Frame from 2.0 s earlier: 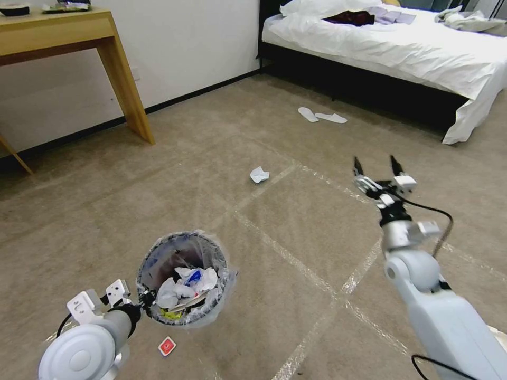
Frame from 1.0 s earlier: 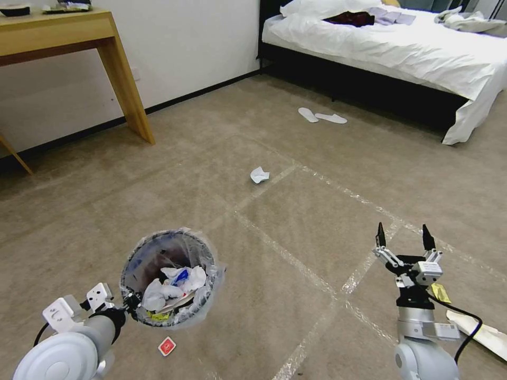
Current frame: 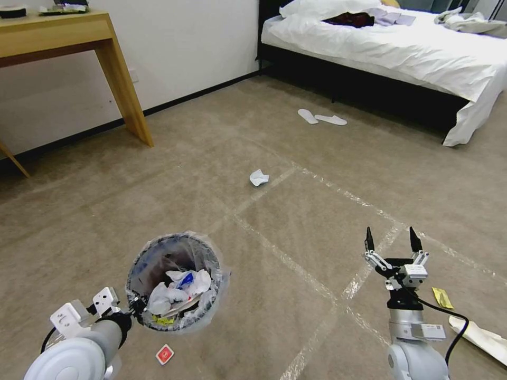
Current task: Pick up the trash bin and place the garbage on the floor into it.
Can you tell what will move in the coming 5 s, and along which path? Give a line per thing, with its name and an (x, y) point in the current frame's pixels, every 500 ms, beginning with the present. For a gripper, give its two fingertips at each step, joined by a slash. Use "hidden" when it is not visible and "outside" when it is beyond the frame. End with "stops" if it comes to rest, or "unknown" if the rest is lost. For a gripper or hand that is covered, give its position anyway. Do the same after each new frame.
light blue face mask: (259, 178) (258, 184) (259, 194) (260, 210) (261, 229) (263, 250) (265, 271) (265, 275) stops
robot's right gripper: (413, 230)/(370, 229) (408, 230)/(366, 231) (407, 231)/(365, 232) (406, 232)/(364, 233) (405, 234)/(363, 235) (400, 234)/(359, 236) (384, 230)/(345, 237) (348, 223)/(338, 253) (306, 214)/(307, 242) (265, 226)/(277, 249) (265, 237)/(278, 258)

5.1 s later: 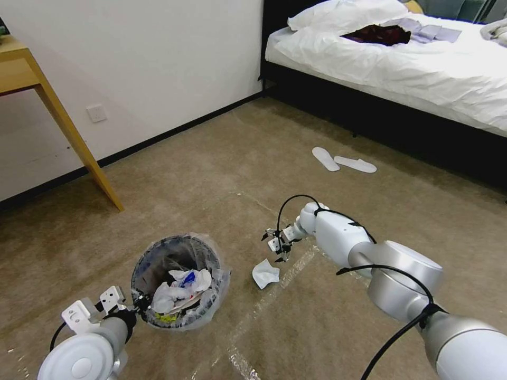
light blue face mask: (265, 275) (265, 275) (265, 275) (265, 275) (264, 274) (262, 272) (262, 272) (260, 224) (316, 147) (322, 101) (244, 143)
robot's right gripper: (264, 238)/(277, 260) (262, 252)/(272, 275) (266, 258)/(274, 281) (266, 260)/(272, 284) (267, 269)/(270, 283) (267, 276)/(268, 277) (265, 272)/(265, 272) (260, 227)/(260, 227) (332, 141)/(332, 142) (327, 107)/(327, 107) (268, 142)/(268, 143)

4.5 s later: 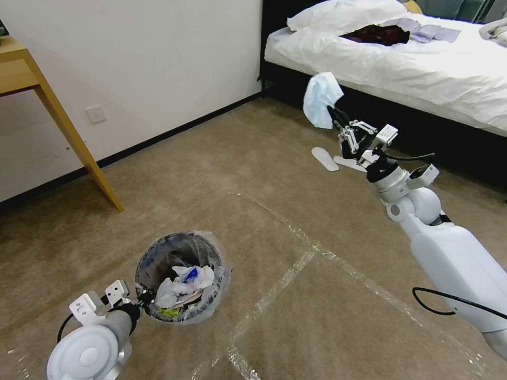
light blue face mask: (322, 101) (244, 143) (199, 207) (198, 228) (196, 245) (191, 251) (184, 258) (197, 277) (196, 275) (194, 273) (192, 274)
robot's right gripper: (327, 107)/(327, 107) (268, 142)/(268, 143) (218, 207)/(217, 207) (213, 231)/(213, 231) (210, 242)/(210, 242) (203, 246)/(203, 246) (196, 253)/(196, 253) (200, 241)/(201, 265) (208, 212)/(207, 252) (273, 131)/(248, 161) (380, 155)/(344, 159)

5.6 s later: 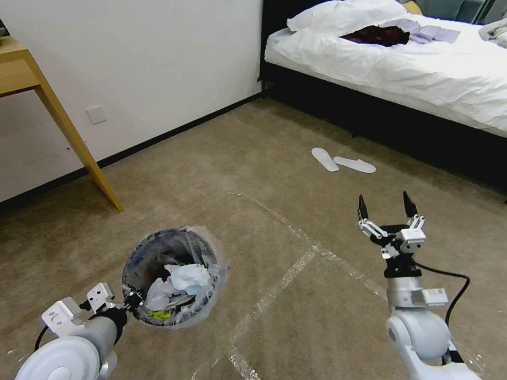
robot's right gripper: (406, 195)/(362, 198) (398, 203)/(356, 206) (390, 203)/(350, 207) (385, 202)/(345, 207) (380, 202)/(341, 207) (376, 204)/(338, 209) (372, 204)/(335, 209) (369, 204)/(332, 209) stops

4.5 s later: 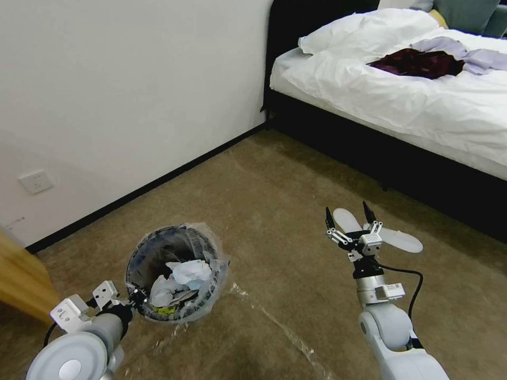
robot's right gripper: (365, 204)/(329, 209) (365, 204)/(329, 209) (371, 205)/(334, 211) (377, 204)/(339, 210) (385, 202)/(346, 207) (386, 203)/(347, 208) (386, 204)/(348, 208) stops

